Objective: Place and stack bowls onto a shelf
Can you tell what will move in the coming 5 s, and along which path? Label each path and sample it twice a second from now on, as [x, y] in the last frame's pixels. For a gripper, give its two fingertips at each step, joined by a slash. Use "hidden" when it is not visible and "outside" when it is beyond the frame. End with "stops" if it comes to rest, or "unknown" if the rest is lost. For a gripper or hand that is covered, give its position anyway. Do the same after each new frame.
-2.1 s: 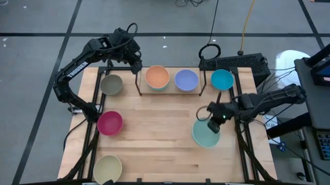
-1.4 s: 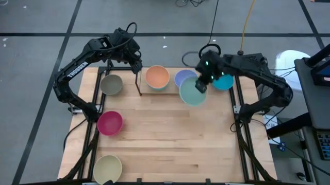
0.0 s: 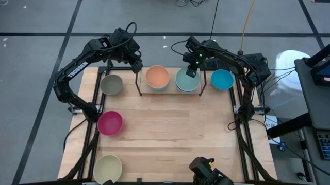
robot's right gripper: [189, 71]/[189, 71] [187, 71]/[188, 68] [185, 65]/[185, 61] [181, 62]/[181, 62] [180, 67]/[180, 67] [181, 64]/[181, 64] [197, 100]/[197, 100] [190, 99]/[190, 99] [188, 91]/[188, 91] [197, 91]/[197, 91] [216, 84]/[217, 82]

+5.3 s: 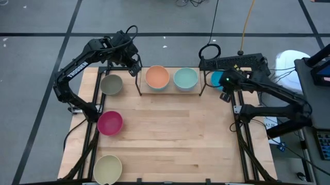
blue bowl: [222, 80] [222, 80] [222, 80] [222, 80] [222, 80] [222, 79] [224, 73] [223, 60] [203, 59] [186, 71] [184, 75]
robot's right gripper: [223, 87]/[225, 83] [221, 93]/[222, 91] [222, 91]/[222, 89] [218, 89]/[219, 87] [218, 88]/[218, 86] [216, 88]/[216, 86] [219, 86]/[219, 86] [225, 68]/[225, 68] [202, 72]/[202, 72] [190, 84]/[190, 84] [190, 87]/[190, 87]

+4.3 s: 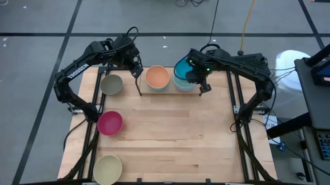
robot's left gripper: [138, 66]/[140, 68] [138, 66]/[140, 68] [138, 66]/[140, 68] [137, 67]/[139, 69] [137, 67]/[139, 69] [137, 67]/[139, 69] [136, 68]/[139, 70] [129, 81]/[132, 83] [131, 94]/[135, 95] [123, 115]/[126, 116] [121, 121]/[124, 121]
robot's right gripper: [193, 81]/[193, 81] [191, 86]/[191, 86] [189, 82]/[189, 82] [189, 83]/[188, 81] [187, 83]/[185, 79] [187, 79]/[186, 79] [189, 78]/[189, 78] [197, 69]/[196, 69] [208, 64]/[208, 64] [213, 63]/[213, 63] [213, 63]/[213, 63]

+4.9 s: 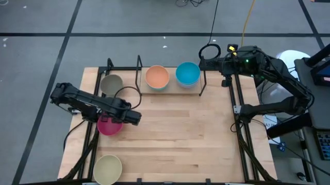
magenta bowl: [110, 123] [112, 124] [115, 124] [116, 124] [116, 124] [117, 125] [118, 125] [119, 125] [119, 125] [117, 122] [122, 99]
robot's left gripper: [121, 120]/[124, 120] [120, 122]/[123, 122] [124, 124]/[127, 124] [123, 128]/[125, 128] [124, 127]/[127, 128] [127, 128]/[130, 128] [129, 124]/[132, 124] [131, 123]/[134, 123] [130, 123]/[133, 123] [130, 123]/[131, 123] [132, 116]/[132, 116]

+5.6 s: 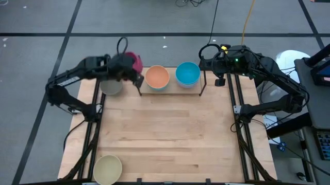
magenta bowl: [131, 64] [155, 54] [158, 68] [156, 74] stops
robot's left gripper: [139, 72]/[140, 72] [161, 65]/[161, 65] [163, 77]/[163, 77] [161, 79]/[161, 79] [162, 82]/[162, 83] [157, 79]/[158, 81] [138, 86]/[140, 88] [133, 112]/[135, 114] [125, 146]/[128, 146] [123, 160]/[126, 159] [115, 162]/[118, 162]
robot's right gripper: [207, 64]/[207, 64] [207, 64]/[207, 64] [207, 63]/[207, 63] [207, 63]/[207, 63] [207, 63]/[207, 63] [207, 63]/[207, 63] [208, 64]/[208, 64] [206, 72]/[206, 72] stops

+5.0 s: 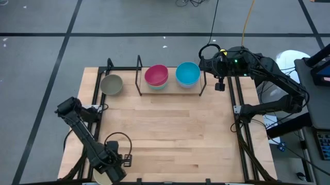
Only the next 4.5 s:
cream bowl: [107, 170] [107, 170] [107, 170] [107, 170] [107, 170] [108, 170] [110, 172] [115, 173] [119, 164] [127, 146]
robot's left gripper: [115, 162]/[118, 162] [118, 164]/[121, 165] [118, 163]/[119, 166] [116, 164]/[115, 167] [118, 161]/[117, 164] [118, 158]/[116, 160] [121, 159]/[119, 162] [119, 160]/[119, 161] [121, 153]/[121, 153] [122, 133]/[122, 133]

